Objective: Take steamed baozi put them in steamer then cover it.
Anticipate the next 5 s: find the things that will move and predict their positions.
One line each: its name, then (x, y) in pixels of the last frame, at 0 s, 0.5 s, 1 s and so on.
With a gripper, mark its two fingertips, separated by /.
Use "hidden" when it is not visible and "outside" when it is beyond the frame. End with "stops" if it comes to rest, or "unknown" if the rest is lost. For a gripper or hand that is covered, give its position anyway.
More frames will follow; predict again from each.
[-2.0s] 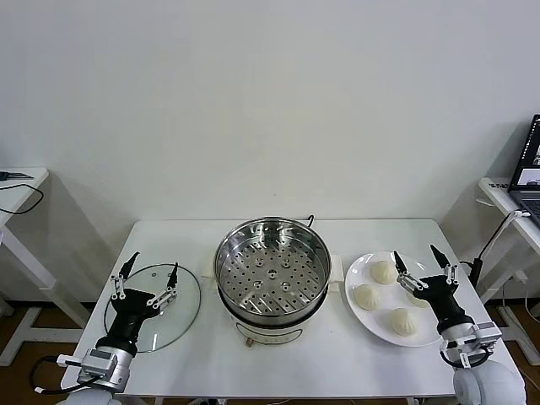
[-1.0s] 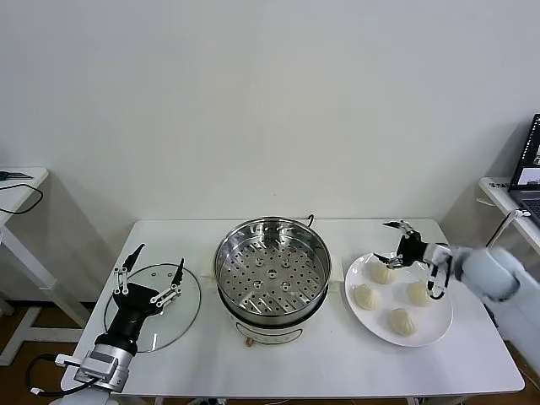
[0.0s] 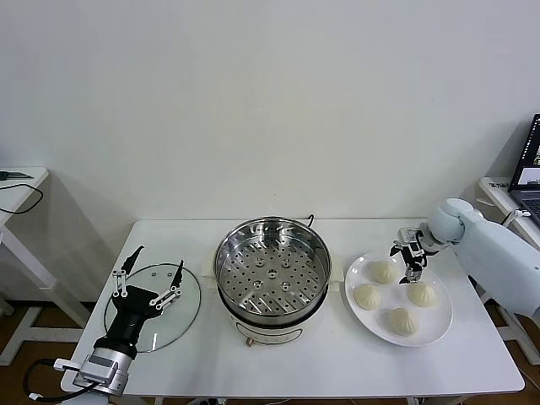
white baozi: (383, 272) (383, 272) (382, 271) (386, 267) (368, 239) (338, 214) (291, 228) (275, 240) (273, 246) stops
robot's left gripper: (139, 247)/(181, 261) (137, 246)/(180, 261) (136, 246)/(178, 260) (134, 244)/(178, 258) (130, 243)/(174, 257) (124, 245)/(169, 260) (111, 246)/(157, 261) (107, 246)/(153, 260) stops
robot's right gripper: (393, 256)/(401, 283) (385, 257)/(393, 283) (384, 262)/(391, 283) (387, 257)/(395, 277) (375, 218)/(392, 238) (317, 209)/(343, 220) (277, 228)/(304, 232) (266, 238)/(291, 240) (267, 243)/(291, 247) (263, 243)/(293, 249) (297, 219)/(329, 235)

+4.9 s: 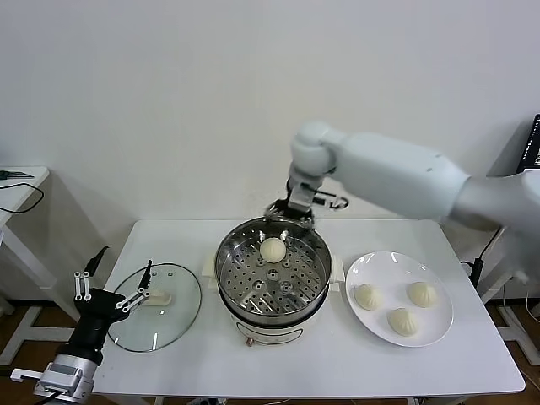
white baozi: (366, 296) (366, 296) (366, 296) (366, 296) (366, 296) (367, 295) (370, 292) (352, 276) (329, 257) (300, 250) (265, 261)
robot's left gripper: (104, 247)/(149, 261) (111, 246)/(157, 261) (120, 247)/(165, 261) (122, 247)/(166, 262) (123, 248)/(167, 262) (124, 247)/(167, 262) (124, 247)/(168, 261) (125, 245)/(169, 260) (124, 244)/(169, 260) (105, 237)/(154, 251) (93, 232)/(145, 246)
robot's right gripper: (284, 222)/(315, 234) (359, 231)/(382, 258) (377, 259)/(390, 288) (377, 277)/(386, 305) (370, 282)/(378, 311) (370, 285)/(376, 308) (374, 282)/(380, 304) (383, 254)/(391, 279) (349, 233)/(356, 260) (294, 238)/(301, 264) (259, 250)/(266, 274)

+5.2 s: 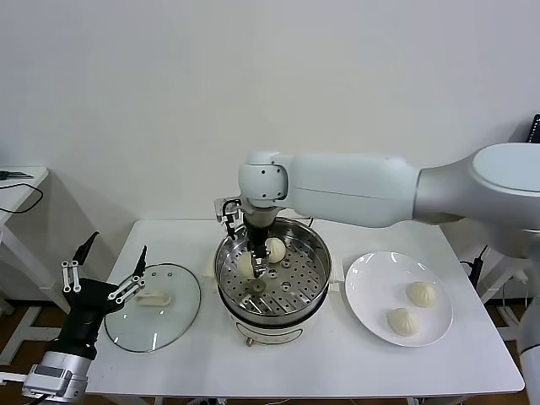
white baozi: (403, 321) (403, 321) (403, 321) (403, 321) (403, 321) (403, 321) (403, 321) (403, 321) (409, 307) (390, 256) (341, 233)
robot's left gripper: (93, 233)/(144, 247) (96, 236)/(145, 249) (104, 239)/(152, 253) (111, 243)/(158, 257) (117, 245)/(164, 260) (117, 246)/(164, 261) (119, 246)/(165, 261) (119, 247)/(165, 261) (120, 246)/(166, 261) (120, 247)/(166, 262) (115, 245)/(162, 260)
robot's right gripper: (256, 252)/(262, 275) (250, 253)/(256, 281) (283, 235)/(292, 265) (370, 251)/(383, 282) (405, 286)/(419, 317) (406, 296)/(418, 327) (401, 304)/(413, 335) (402, 311)/(410, 334) (407, 298)/(416, 321) (388, 239)/(403, 262) (328, 220)/(352, 233)

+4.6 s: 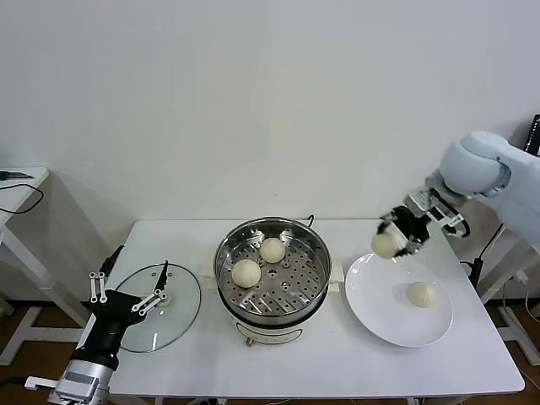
white baozi: (386, 245) (330, 231) (300, 250) (279, 276) (274, 292) stops
robot's left gripper: (119, 246)/(166, 261) (114, 244)/(162, 259) (109, 241)/(157, 256) (108, 241)/(156, 256) (105, 241)/(153, 256) (106, 242)/(153, 257) (110, 244)/(158, 259) (115, 245)/(163, 261) (118, 246)/(166, 262) stops
robot's right gripper: (377, 232)/(395, 253) (318, 220)/(342, 231) (282, 250)/(308, 254) (270, 277)/(296, 277) (265, 295)/(291, 294) (260, 289)/(296, 289) (312, 248)/(346, 262) (393, 254)/(417, 282) (424, 272)/(439, 300) (424, 277)/(436, 305) (419, 279)/(430, 307)

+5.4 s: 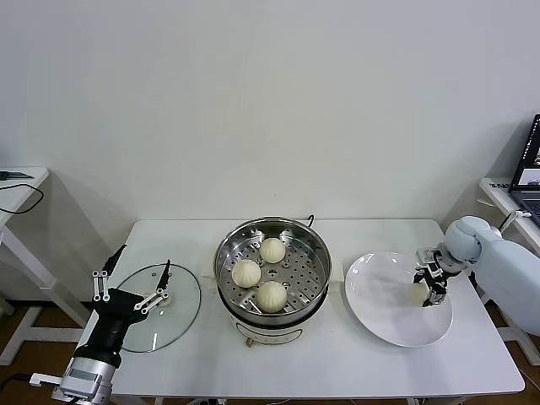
white baozi: (417, 293) (419, 286) (409, 261) (365, 258) (320, 255) (306, 260) (300, 266) (300, 268) (300, 271) stops
robot's left gripper: (121, 246)/(168, 261) (122, 245)/(168, 260) (121, 241)/(168, 257) (118, 234)/(167, 250) (112, 233)/(162, 249) (110, 234)/(160, 250) (113, 235)/(161, 251) (113, 236)/(161, 252) (115, 236)/(163, 252) (116, 238)/(164, 253) (108, 234)/(156, 246)
robot's right gripper: (419, 283)/(427, 305) (420, 277)/(428, 300) (408, 249)/(415, 274) (365, 234)/(373, 262) (321, 239)/(329, 267) (301, 246)/(308, 271) (301, 253)/(308, 277) (301, 256)/(308, 280) (299, 248)/(307, 278) (308, 221)/(313, 252) (332, 174)/(320, 205)

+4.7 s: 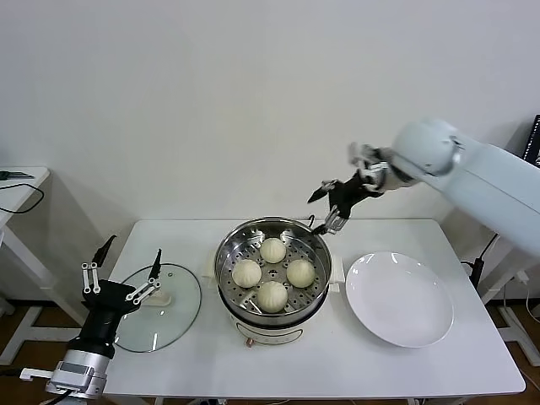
glass lid with white handle: (153, 307) (153, 307) (153, 307) (153, 307) (153, 307) (153, 307) (153, 307) (153, 307) (153, 306) (151, 303) (135, 292)
robot's left gripper: (112, 237)/(160, 251) (108, 233)/(156, 245) (113, 238)/(158, 249) (119, 258)/(158, 272) (135, 287)/(155, 306) (142, 296)/(153, 315) (143, 290)/(152, 308) (143, 276)/(152, 294) (147, 269)/(156, 286) (153, 273)/(156, 279) (141, 265)/(143, 267)
robot's right gripper: (315, 203)/(315, 235) (352, 163)/(331, 190) (392, 210)/(359, 221) (411, 244)/(376, 245) (415, 250)/(380, 247) (413, 253)/(377, 250) (411, 256)/(376, 253) (408, 257)/(373, 255) stops

